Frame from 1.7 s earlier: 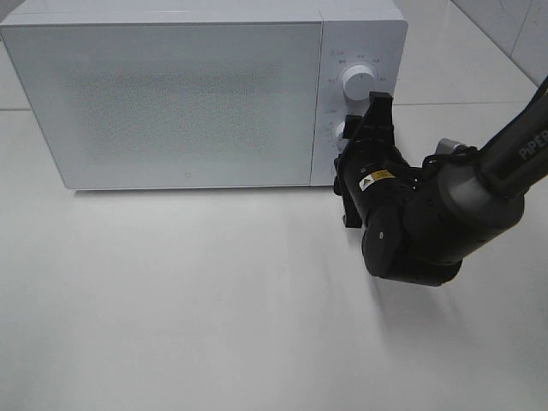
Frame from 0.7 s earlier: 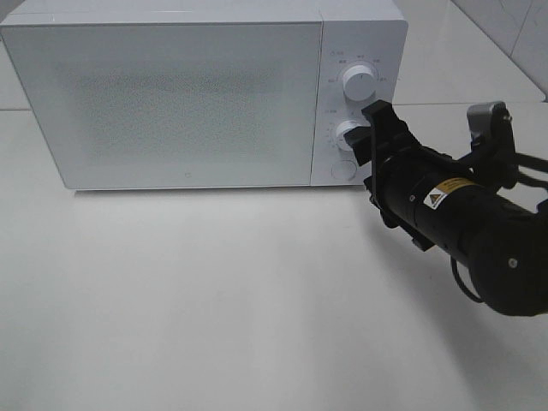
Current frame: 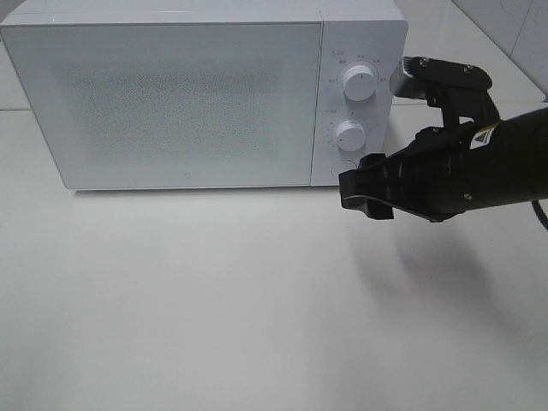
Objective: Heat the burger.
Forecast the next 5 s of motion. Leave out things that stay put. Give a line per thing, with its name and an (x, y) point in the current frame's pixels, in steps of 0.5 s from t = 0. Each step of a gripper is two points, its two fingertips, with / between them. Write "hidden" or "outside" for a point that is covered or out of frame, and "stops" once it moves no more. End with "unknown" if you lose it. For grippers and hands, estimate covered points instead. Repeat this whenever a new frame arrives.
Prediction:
black robot gripper: (363, 164)/(344, 188) (453, 172)/(429, 213) (546, 195)/(523, 212) outside outside outside outside outside outside outside outside

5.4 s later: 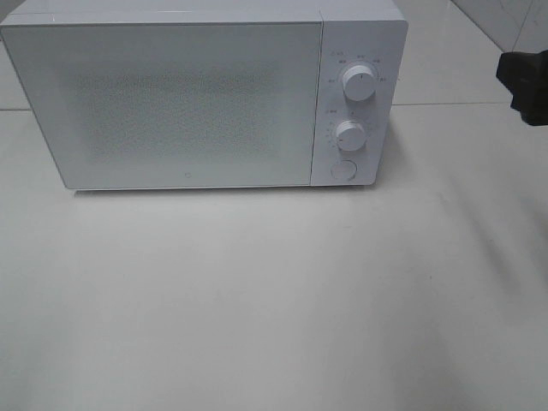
black robot gripper: (503, 60)/(500, 77) (474, 100)/(467, 133) (436, 145)/(425, 190) (396, 171)/(383, 213) (391, 163)/(378, 194) (399, 162)/(389, 179) (395, 193)/(392, 202) (379, 196)/(378, 205) (362, 180)/(362, 188) (356, 176)/(356, 184) (350, 172)/(350, 179)

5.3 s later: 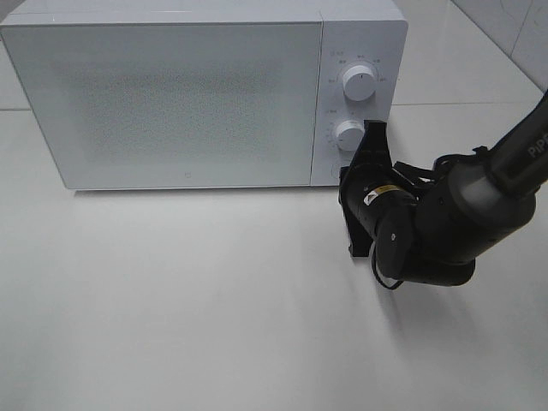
white microwave door: (174, 106) (174, 106) (174, 106) (174, 106) (171, 116) (150, 144) (109, 178) (86, 193) stops
black robot gripper: (347, 170)/(346, 176) (342, 168)/(342, 175) (342, 165)/(342, 172) (342, 165)/(342, 172) (341, 165)/(340, 172) (341, 165)/(340, 172) (341, 164)/(340, 171) (349, 166)/(348, 173) (366, 175)/(366, 181) (370, 184)/(368, 189) (367, 225)/(363, 233)

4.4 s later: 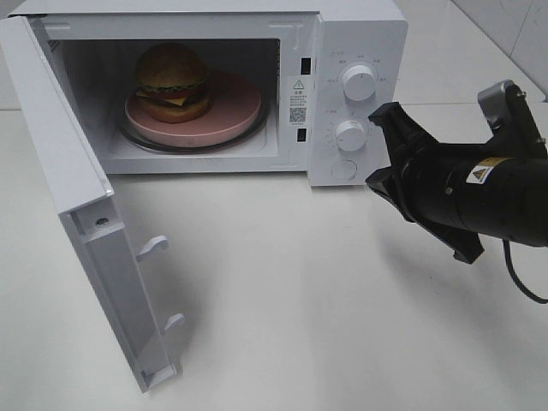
black robot gripper: (370, 178)/(368, 183) (367, 220)/(364, 228) (386, 239)/(381, 248) (421, 248)/(417, 258) (444, 232)/(441, 248) (411, 187)/(407, 219) (366, 167)/(362, 206) (321, 148)/(318, 194) (279, 134)/(276, 184) (240, 128)/(238, 178) (221, 121)/(220, 172)

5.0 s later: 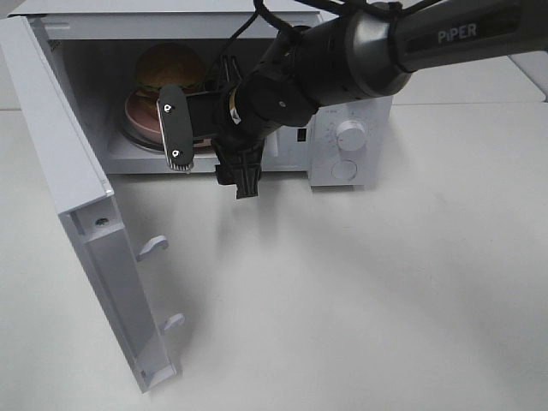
pink plate: (193, 109) (193, 109) (194, 112) (200, 116) (208, 117) (210, 127) (228, 139) (246, 151) (295, 165) (391, 185) (463, 201)
burger: (172, 83) (172, 83) (174, 83) (184, 84) (199, 83) (202, 90) (221, 98) (239, 107) (283, 116) (374, 129) (443, 142)
black robot gripper: (221, 122)/(220, 172) (220, 121)/(219, 166) (215, 127)/(215, 164) (215, 138)/(215, 153) (222, 139)/(222, 153) (234, 149)/(234, 163) (263, 161)/(263, 174) (293, 173)/(292, 186) (343, 201)/(345, 214) (433, 240)/(440, 256) (498, 261)/(507, 282)

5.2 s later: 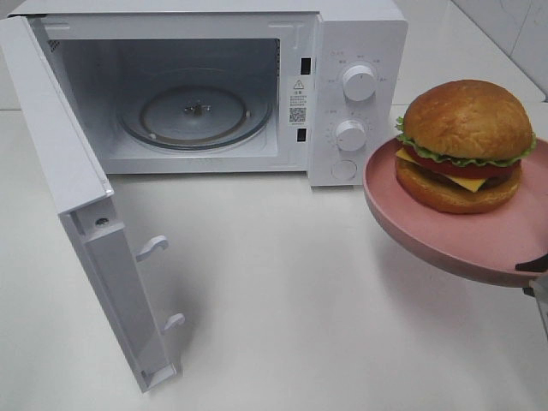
pink plate: (484, 206) (546, 194) (546, 192) hidden hidden hidden (546, 312) stops
burger: (464, 146) (539, 138) hidden hidden hidden hidden hidden hidden hidden hidden hidden
black robot gripper: (516, 266)/(525, 289) outside (546, 223)/(546, 238) (546, 235)/(546, 250) (546, 259)/(546, 275) (545, 294)/(541, 311) (535, 320)/(524, 341) (513, 303)/(506, 336) (472, 260)/(498, 317) (492, 281)/(523, 352) (536, 315)/(544, 365)

